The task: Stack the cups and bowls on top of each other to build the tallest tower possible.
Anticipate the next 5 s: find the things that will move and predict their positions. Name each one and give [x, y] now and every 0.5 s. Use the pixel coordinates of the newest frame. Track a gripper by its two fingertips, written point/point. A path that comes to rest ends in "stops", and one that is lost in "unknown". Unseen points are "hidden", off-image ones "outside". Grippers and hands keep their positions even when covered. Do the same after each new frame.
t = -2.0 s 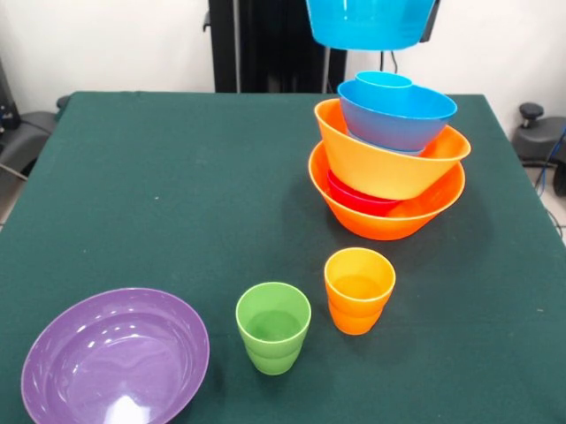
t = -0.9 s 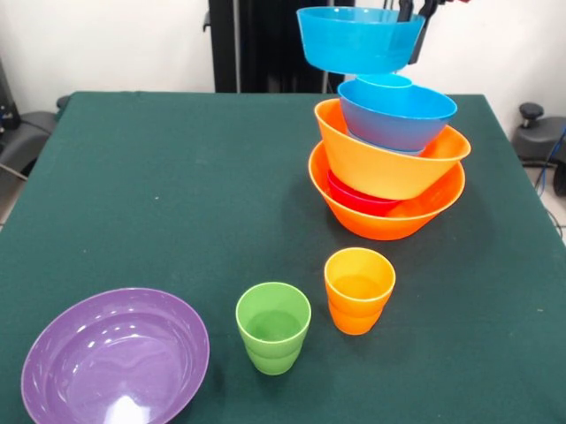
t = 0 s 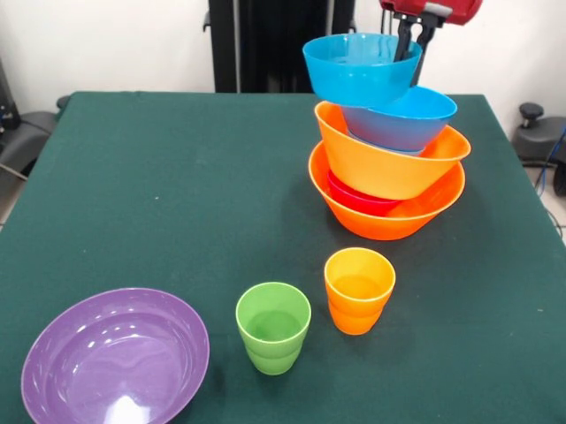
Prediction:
translucent light blue bowl: [362, 70] [365, 72] [366, 71] [352, 74] [335, 73] [321, 67] [331, 61] [373, 43] [404, 27] [408, 28] [403, 37]
red gripper with black fingers: [397, 80]/[411, 87] [396, 83]/[412, 87] [395, 82]/[412, 87] [380, 86]/[397, 91] [364, 89]/[380, 96] [352, 89]/[366, 96] [364, 83]/[377, 90] [407, 58]/[420, 64] [439, 38]/[453, 43] [443, 38]/[458, 44] [437, 47]/[452, 52]

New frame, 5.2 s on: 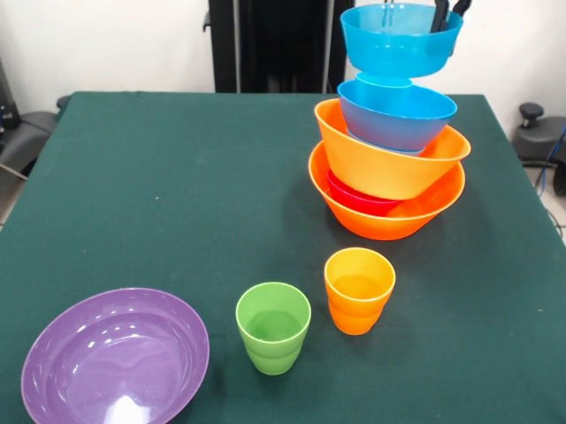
translucent light blue bowl: [401, 40] [390, 54] [388, 56] [387, 57] [389, 59] [388, 65] [386, 71] [386, 73] [386, 74] [386, 78] [385, 87]
red gripper with black fingers: [434, 50]/[448, 56] [419, 66]/[435, 69] [416, 68]/[432, 71] [416, 70]/[432, 72] [416, 71]/[432, 73] [414, 76]/[430, 78] [412, 82]/[428, 83] [412, 85]/[428, 85] [413, 85]/[429, 86] [414, 89]/[430, 90] [415, 97]/[431, 99]

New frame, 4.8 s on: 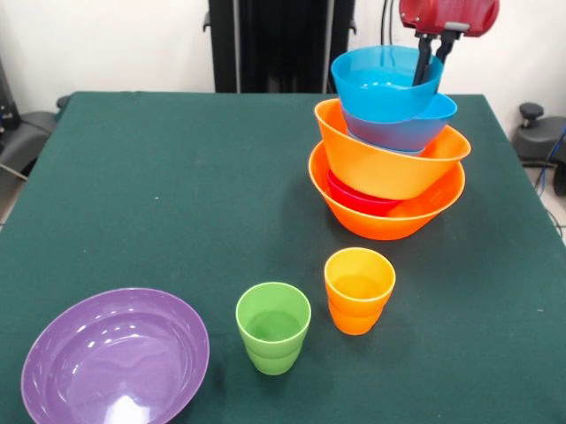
translucent light blue bowl: [386, 83] [383, 93] [383, 91] [385, 86] [393, 48] [396, 20] [393, 21] [389, 32] [387, 41] [386, 47] [385, 49]
red gripper with black fingers: [415, 94]/[431, 95] [415, 102]/[432, 105] [415, 101]/[432, 104] [416, 95]/[432, 98] [421, 59]/[438, 61] [425, 30]/[442, 34] [422, 31]/[439, 34] [418, 42]/[435, 44] [417, 50]/[434, 52] [415, 56]/[433, 58] [414, 57]/[432, 60]

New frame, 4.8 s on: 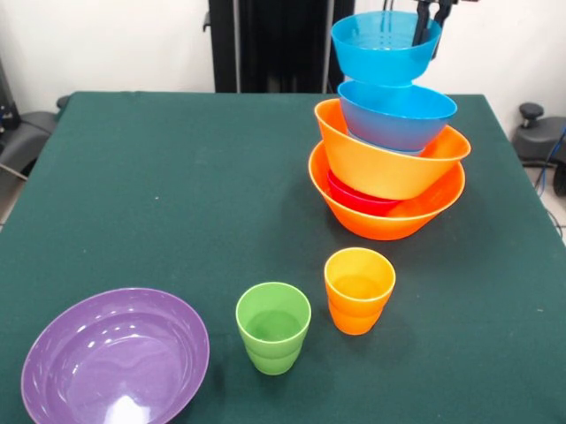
translucent light blue bowl: [386, 48] [383, 50] [380, 55] [376, 65] [374, 71] [374, 72] [371, 72] [369, 73] [368, 73] [373, 70] [381, 64]
red gripper with black fingers: [415, 57]/[432, 58] [414, 59]/[430, 62] [411, 65]/[427, 69] [408, 75]/[423, 79] [406, 80]/[421, 85] [405, 82]/[420, 86] [404, 83]/[418, 88] [403, 85]/[416, 89] [402, 86]/[416, 90] [407, 81]/[421, 86] [415, 74]/[429, 79]

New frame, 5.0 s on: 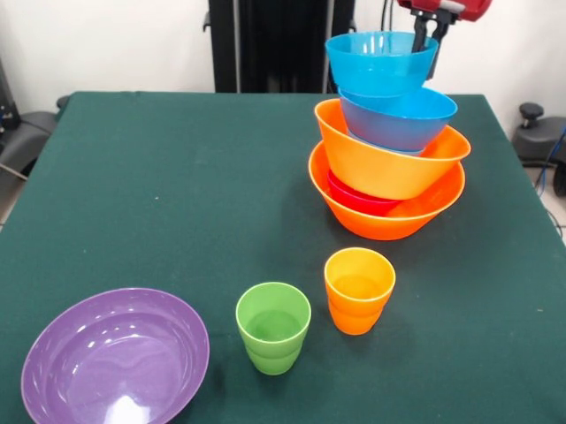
translucent light blue bowl: [381, 64] [403, 53] [429, 61] [441, 67] [450, 72] [459, 76] [461, 78] [458, 83] [450, 91] [445, 93] [430, 92]
red gripper with black fingers: [415, 74]/[429, 79] [439, 64]/[452, 67] [466, 69]/[480, 72] [478, 74]/[493, 77] [488, 79]/[502, 81] [498, 81]/[512, 84] [500, 83]/[515, 86] [495, 88]/[510, 90] [486, 96]/[501, 99] [479, 99]/[495, 102] [463, 99]/[479, 101]

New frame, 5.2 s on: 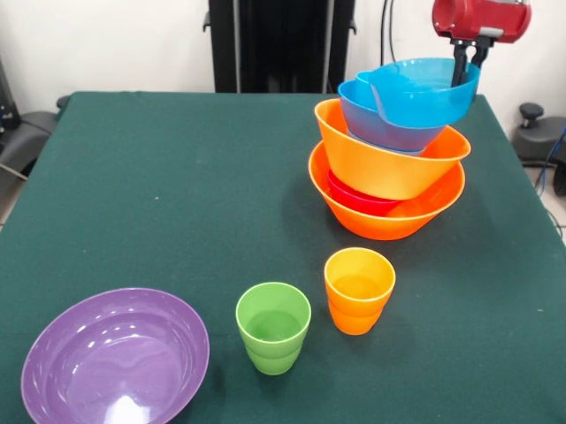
translucent light blue bowl: [424, 92] [420, 94] [419, 95] [418, 93] [414, 88] [406, 81] [405, 81] [406, 82] [409, 86] [414, 94] [417, 92]
red gripper with black fingers: [455, 99]/[472, 101] [449, 101]/[465, 102] [448, 102]/[464, 104] [447, 100]/[464, 102] [445, 94]/[461, 97] [438, 87]/[454, 91] [437, 87]/[453, 90] [437, 88]/[453, 92] [438, 93]/[455, 95] [432, 102]/[446, 100] [433, 100]/[447, 98]

